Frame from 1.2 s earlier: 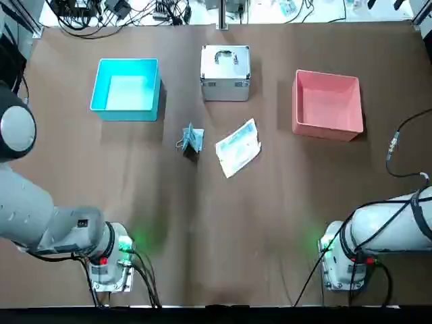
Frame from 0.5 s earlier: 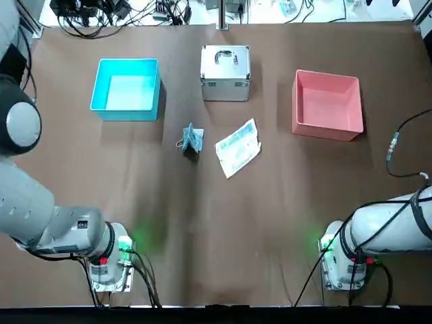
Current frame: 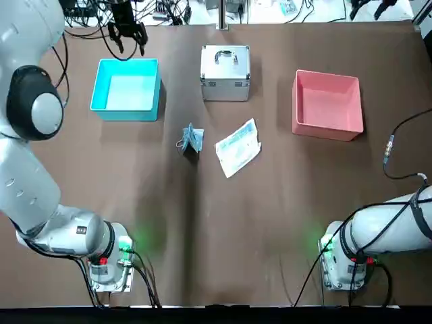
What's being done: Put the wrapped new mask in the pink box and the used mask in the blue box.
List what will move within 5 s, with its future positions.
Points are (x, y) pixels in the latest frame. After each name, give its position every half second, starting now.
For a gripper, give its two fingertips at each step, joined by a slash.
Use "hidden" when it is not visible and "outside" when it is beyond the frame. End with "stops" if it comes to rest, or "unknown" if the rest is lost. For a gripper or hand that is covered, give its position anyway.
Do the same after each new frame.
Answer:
crumpled blue used mask: (192, 138) (192, 138) (192, 138) (192, 139) (190, 134) (183, 112) (173, 93) (152, 77) (138, 76) (135, 86) (134, 97)
mask in white plastic wrapper: (238, 148) (238, 148) (238, 148) (238, 148) (238, 148) (238, 149) (238, 148) (245, 137) (272, 104) (301, 91) (328, 96)
left gripper: (122, 53)/(142, 55) (151, 81)/(170, 83) (169, 112)/(188, 113) (179, 135)/(194, 136) (181, 133)/(188, 135) (176, 110)/(181, 111) (167, 89)/(172, 91) (145, 74)/(149, 75) (131, 73)/(135, 75) (127, 83)/(131, 84) (126, 94)/(130, 95)
right gripper: (352, 20)/(376, 20) (314, 53)/(332, 56) (275, 90)/(292, 94) (251, 120)/(267, 123) (246, 132)/(261, 133) (246, 134)/(256, 135) (247, 136)/(252, 137) (257, 129)/(261, 129) (286, 98)/(291, 98) (316, 84)/(321, 85) (342, 88)/(346, 89)

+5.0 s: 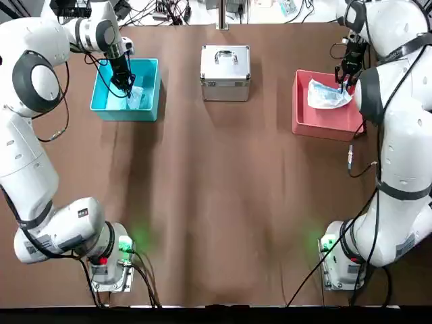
mask in white plastic wrapper: (328, 96) (326, 107) (323, 109) stops
left gripper: (126, 94)/(130, 95) (118, 83)/(132, 83) (98, 51)/(118, 52) (85, 32)/(108, 34) (73, 16)/(98, 19) (65, 10)/(91, 13) outside outside outside outside outside
right gripper: (342, 88)/(346, 89) (340, 91)/(346, 92) (336, 88)/(347, 90) (344, 52)/(361, 57) (354, 12)/(377, 21) (370, 1)/(394, 6) (370, 3)/(395, 7) (369, 5)/(394, 9) (373, 9)/(399, 11) (379, 13)/(404, 13) (382, 16)/(408, 15)

